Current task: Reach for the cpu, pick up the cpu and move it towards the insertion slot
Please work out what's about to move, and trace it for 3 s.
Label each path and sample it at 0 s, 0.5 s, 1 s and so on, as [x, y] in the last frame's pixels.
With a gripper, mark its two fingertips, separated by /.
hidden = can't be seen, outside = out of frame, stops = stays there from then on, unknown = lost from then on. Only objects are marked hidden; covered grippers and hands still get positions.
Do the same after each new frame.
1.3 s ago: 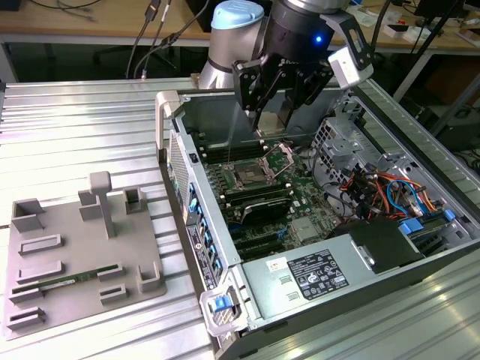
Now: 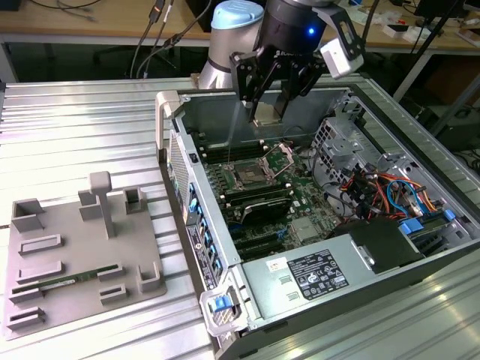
square silver CPU: [266, 115] [265, 112] [264, 110] [264, 107] [263, 104] [265, 102] [266, 101]
gripper: [273, 121]/[248, 124] [273, 119]/[248, 122] [272, 117]/[247, 120] [271, 114]/[246, 117] [271, 111]/[246, 114] [272, 109]/[248, 111] [274, 108]/[250, 110]

